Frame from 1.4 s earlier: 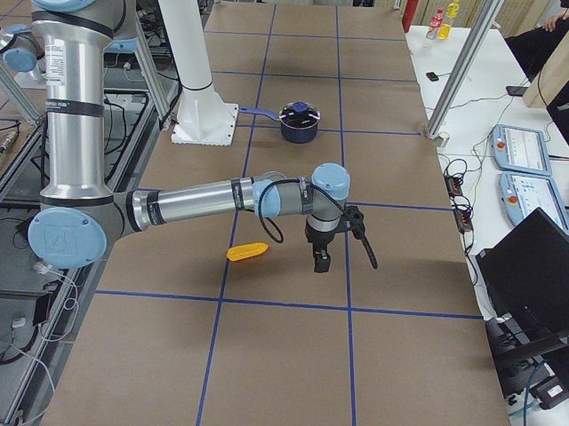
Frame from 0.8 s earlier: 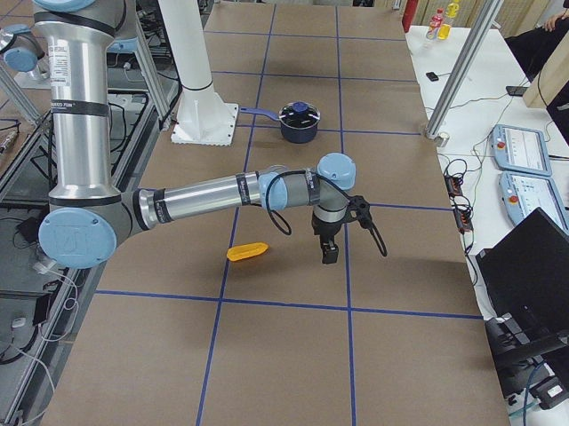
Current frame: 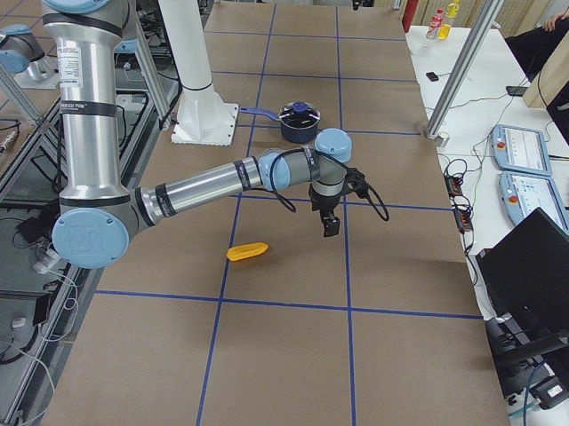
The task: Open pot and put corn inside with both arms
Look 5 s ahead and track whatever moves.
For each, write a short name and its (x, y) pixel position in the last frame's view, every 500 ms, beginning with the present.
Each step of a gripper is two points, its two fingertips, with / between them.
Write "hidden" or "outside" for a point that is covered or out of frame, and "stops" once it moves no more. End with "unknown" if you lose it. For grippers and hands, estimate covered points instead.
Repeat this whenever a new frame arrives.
robot's left gripper: (352, 2)/(353, 10) (350, 28)/(351, 37) (344, 57)/(344, 67) (334, 72)/(332, 83) (326, 83)/(322, 94) stops
robot's right gripper: (315, 211)/(327, 235) (297, 203)/(307, 227) (278, 217)/(289, 240) (262, 225)/(274, 246) (253, 229)/(266, 249) (246, 236)/(258, 257) (240, 235)/(252, 256) (238, 236)/(248, 256) (238, 239)/(245, 257) (237, 241)/(245, 258) (236, 244)/(242, 259)

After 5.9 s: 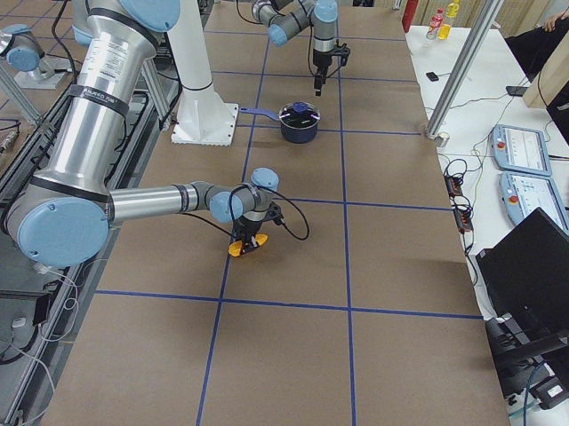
yellow corn cob: (248, 245) (259, 232) (270, 219) (279, 209) (283, 205) (283, 206) (283, 206) (284, 205) (285, 203) (290, 192) (302, 169)
robot's left gripper: (322, 85)/(318, 96) (320, 83)/(316, 94) (312, 88)/(307, 99) (305, 98)/(298, 109) (304, 101)/(297, 112) (303, 103)/(296, 113) (300, 106)/(294, 115) (298, 107)/(293, 116) (298, 108)/(293, 115) (299, 107)/(294, 114) (305, 102)/(300, 109)
robot's right gripper: (237, 244)/(242, 253) (245, 237)/(250, 245) (261, 217)/(265, 226) (270, 207)/(275, 215) (272, 204)/(277, 213) (272, 205)/(277, 213) (272, 206)/(277, 214) (272, 207)/(277, 216) (273, 207)/(277, 215) (279, 198)/(283, 206) (291, 171)/(297, 179)

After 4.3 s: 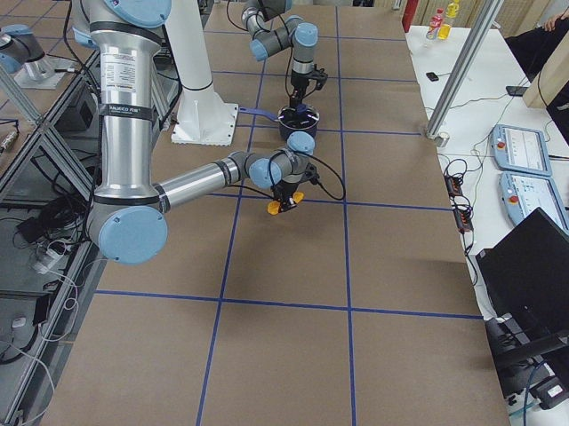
yellow corn cob: (285, 202) (297, 179) (304, 156) (303, 133) (302, 115) (299, 113) (298, 121) stops
glass lid with blue knob: (299, 115) (302, 109) (307, 101) (316, 90) (324, 79) (329, 68) (330, 58) (328, 56) (326, 58) (324, 59) (323, 64)
robot's left gripper: (298, 108)/(294, 115) (301, 105)/(297, 112) (309, 96)/(304, 102) (317, 83)/(312, 89) (322, 72)/(317, 77) (328, 60)/(322, 65) (330, 50)/(324, 54) (327, 48)/(322, 52) (324, 48)/(318, 52) stops
robot's right gripper: (275, 203)/(280, 211) (285, 185)/(290, 193) (295, 156)/(301, 163) (293, 131)/(298, 139) (292, 116)/(297, 123) (291, 109)/(296, 117) (290, 101)/(299, 116) (297, 99)/(307, 115) (303, 100)/(312, 116) stops

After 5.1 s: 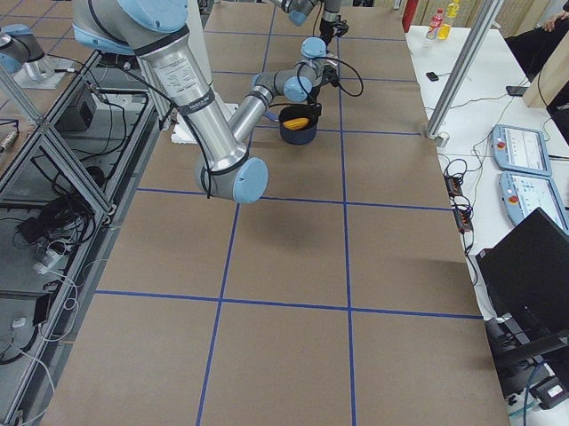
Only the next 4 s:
robot's left gripper: (322, 52)/(316, 56) (322, 53)/(317, 57) (323, 53)/(317, 58) (325, 51)/(316, 57) (336, 33)/(329, 40) (343, 15)/(338, 22) (339, 4)/(334, 12) outside/(330, 2) outside/(324, 2)
robot's right gripper: (303, 102)/(313, 118) (303, 102)/(313, 118) (304, 102)/(314, 118) (306, 101)/(316, 117) (327, 114)/(337, 131) (333, 140)/(344, 158) (346, 165)/(354, 187) (345, 211)/(353, 237) (314, 255)/(318, 284)

